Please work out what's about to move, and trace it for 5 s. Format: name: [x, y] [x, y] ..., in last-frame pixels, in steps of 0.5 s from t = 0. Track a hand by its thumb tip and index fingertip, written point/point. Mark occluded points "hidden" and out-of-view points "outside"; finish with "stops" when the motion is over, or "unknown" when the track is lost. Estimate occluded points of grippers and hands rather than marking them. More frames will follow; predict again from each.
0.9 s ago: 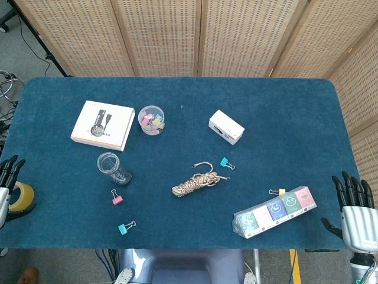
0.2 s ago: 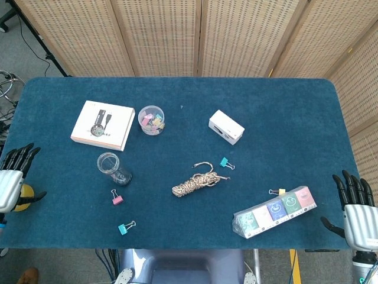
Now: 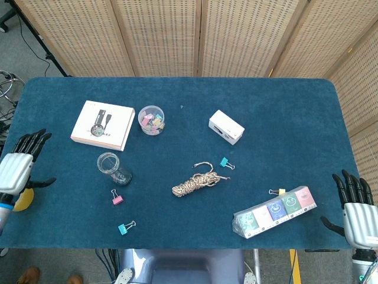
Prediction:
round metal tea strainer: [97, 131] [97, 131] [97, 131] [97, 131] [97, 131] [97, 131] [97, 130] [96, 128] [95, 131] [99, 146] [105, 155]
left robot hand: [56, 179]/[51, 134] [68, 141]/[70, 120] [84, 136]/[85, 122] [94, 134]/[96, 124] [96, 134]/[99, 125] [94, 135]/[97, 127] [92, 134]/[95, 127] [94, 128]/[95, 124] [92, 130]/[93, 126] [96, 145]/[97, 142] [103, 155]/[104, 151]
right robot hand: [321, 217]/[333, 174] [324, 214]/[337, 172] [328, 213]/[341, 171] [330, 213]/[345, 171] [331, 212]/[347, 171] [331, 212]/[347, 171] [330, 213]/[345, 171] [329, 213]/[343, 172] stops

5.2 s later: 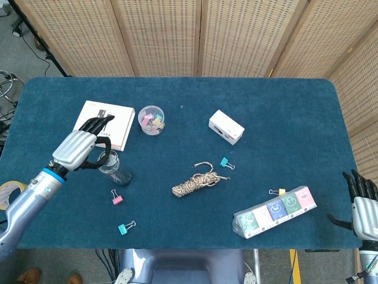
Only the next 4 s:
left robot hand: [106, 158]/[108, 154] [107, 160]/[108, 156] [106, 161]/[108, 157] [106, 162]/[107, 159] [104, 163]/[106, 159] [104, 164]/[107, 157] [103, 164]/[110, 143] [91, 162]/[99, 124] [58, 173]/[57, 135]

